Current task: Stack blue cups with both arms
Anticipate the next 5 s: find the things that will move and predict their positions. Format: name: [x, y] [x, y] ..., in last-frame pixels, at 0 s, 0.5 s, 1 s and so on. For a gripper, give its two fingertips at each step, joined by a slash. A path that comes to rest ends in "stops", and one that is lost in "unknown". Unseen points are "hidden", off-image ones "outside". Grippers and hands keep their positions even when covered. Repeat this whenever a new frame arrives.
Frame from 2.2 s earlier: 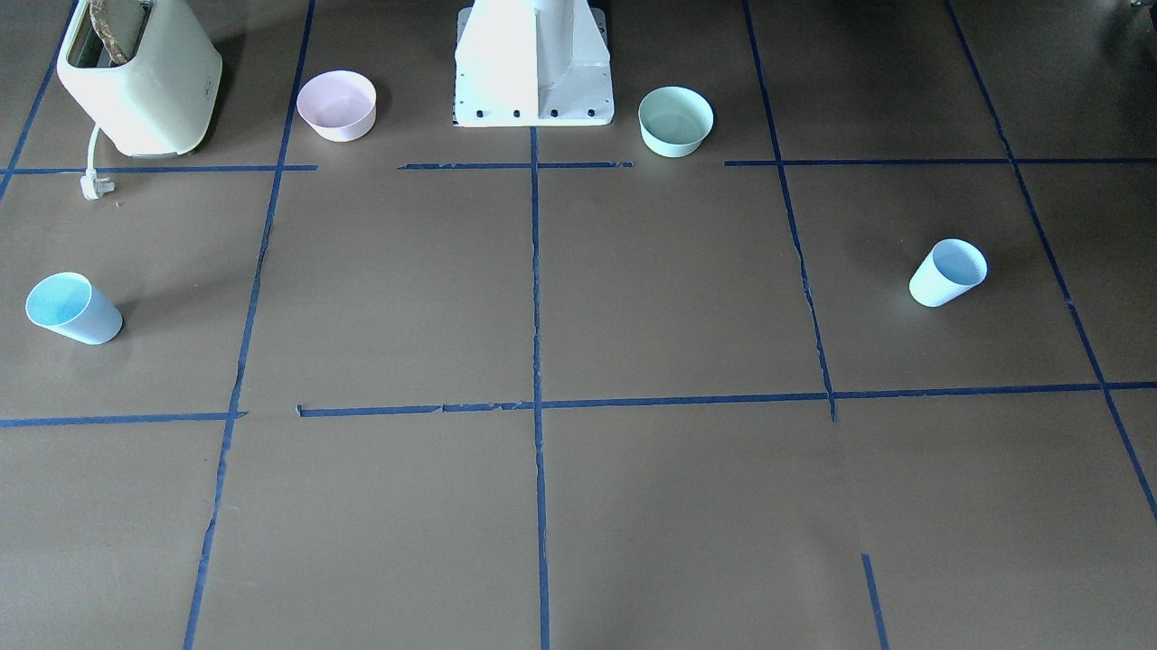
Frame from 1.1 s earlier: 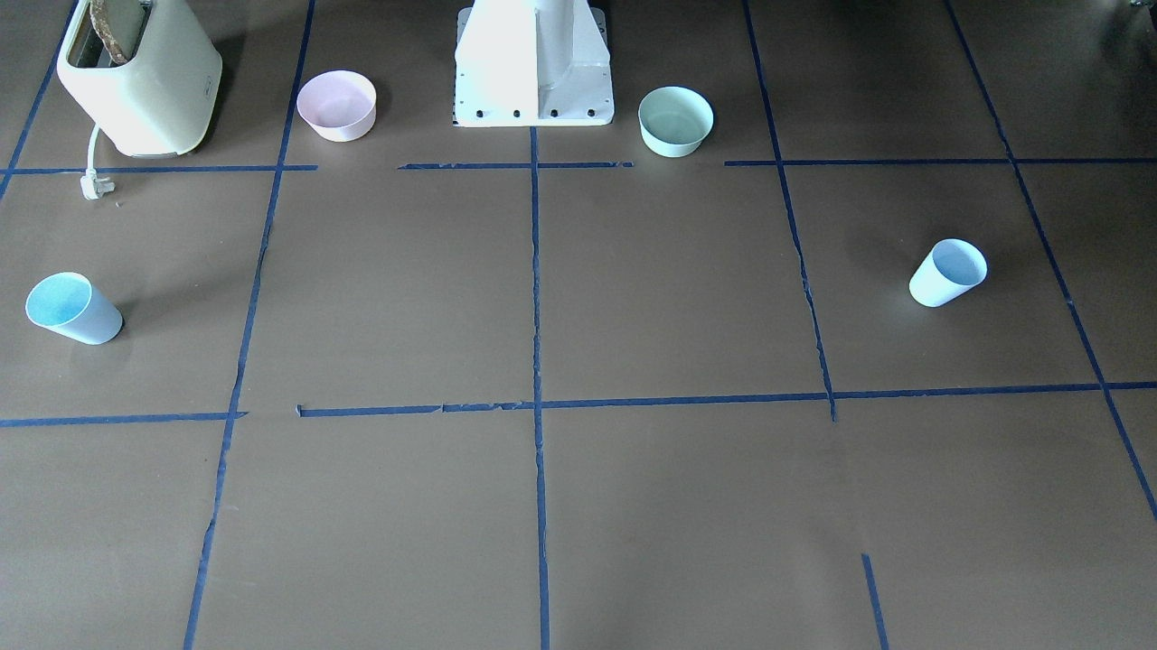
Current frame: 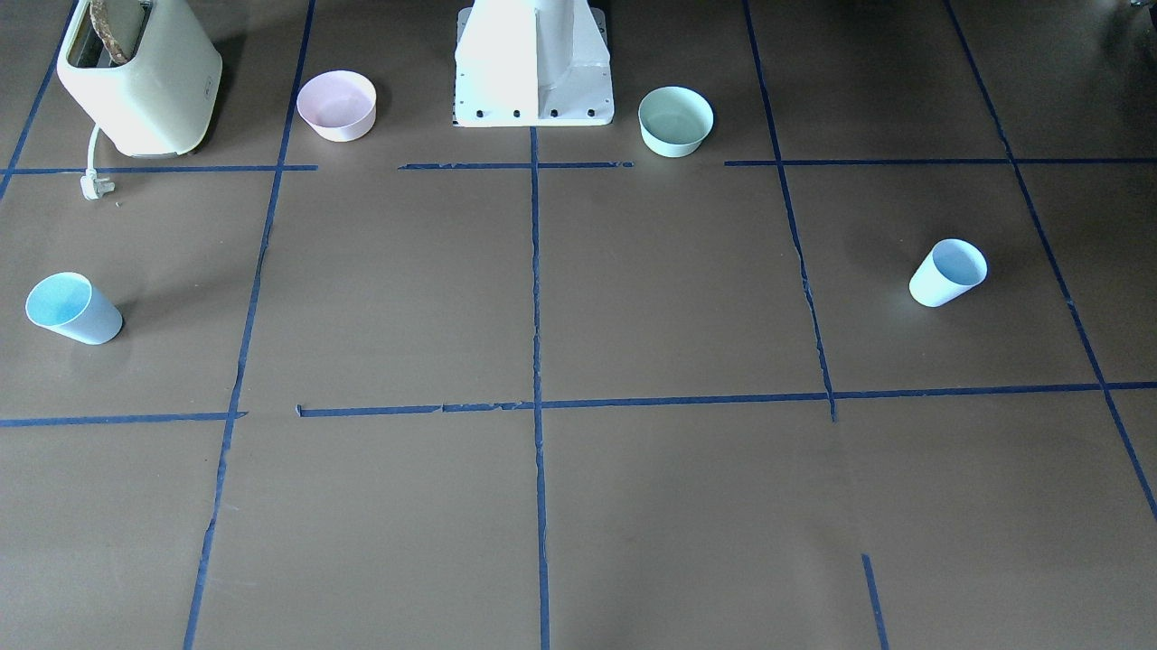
light blue cup: [947, 273] [947, 273] [947, 273] [947, 273] [947, 273] [945, 271] [936, 267] [916, 264] [747, 264] [594, 264] [556, 269]
robot's left gripper: outside outside [1140, 245]/[1087, 247] [1025, 253]/[977, 256] [999, 257]/[951, 259] [992, 272]/[944, 275] [968, 277]/[946, 279] [937, 268]/[935, 268] [828, 266]/[826, 267] [599, 264]/[597, 264] [554, 271]/[552, 271]

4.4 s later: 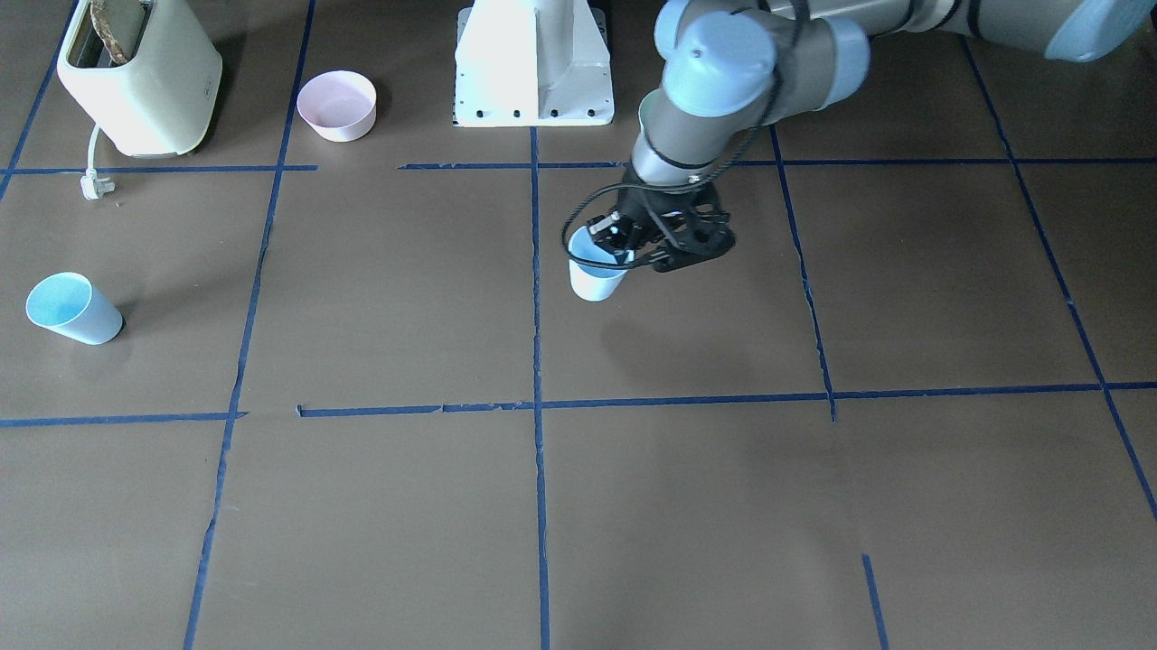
light blue cup: [598, 264] [560, 268] [537, 270] [541, 267] stops
light blue cup: [74, 309] [74, 309] [74, 309] [74, 309] [74, 309] [74, 309] [74, 309] [74, 309] [74, 309] [82, 301] [95, 289]
robot's left gripper: [616, 263]/[614, 264] [555, 271]/[553, 271] [551, 269]/[549, 270] [569, 253]/[517, 264] [582, 243]/[521, 256] [668, 200]/[603, 214] [785, 152]/[713, 162] [875, 130]/[800, 140] [891, 123]/[815, 132] stops
robot's right gripper: outside outside outside outside outside outside outside [36, 288]/outside [65, 297]/outside [71, 305]/[23, 309] [61, 310]/[58, 310]

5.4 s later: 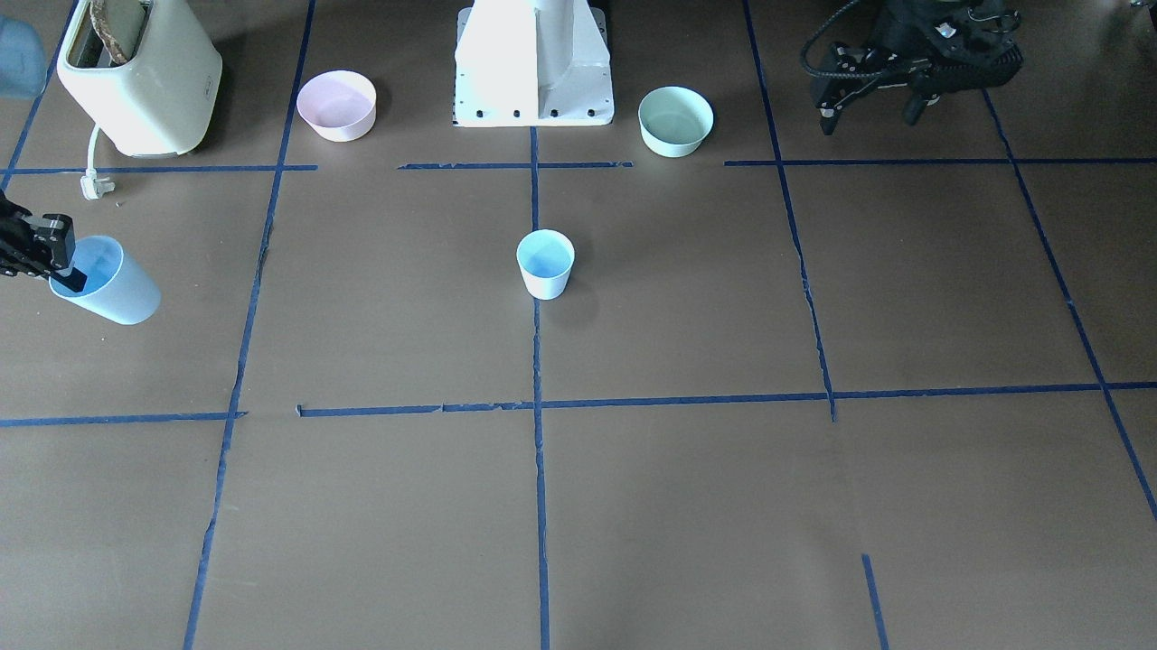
light blue cup: [105, 280] [245, 255] [385, 230] [525, 205] [537, 225] [543, 246] [546, 258] stops
robot's left gripper: [906, 123]/[830, 131] [977, 137]/[896, 136] [1080, 152]/[996, 147] [1102, 158]/[1020, 155] [1137, 170]/[1056, 168] outside/[1085, 175] outside/[1104, 187] outside/[1141, 192] outside stops
robot's right gripper: [81, 286]/[79, 287] [253, 232]/[251, 233] [454, 201]/[451, 201] [505, 207]/[503, 207] [516, 224]/[514, 224] [519, 225]/[514, 226] [539, 222]/[492, 224] [490, 229]/[419, 235] [290, 273]/[209, 288] outside outside

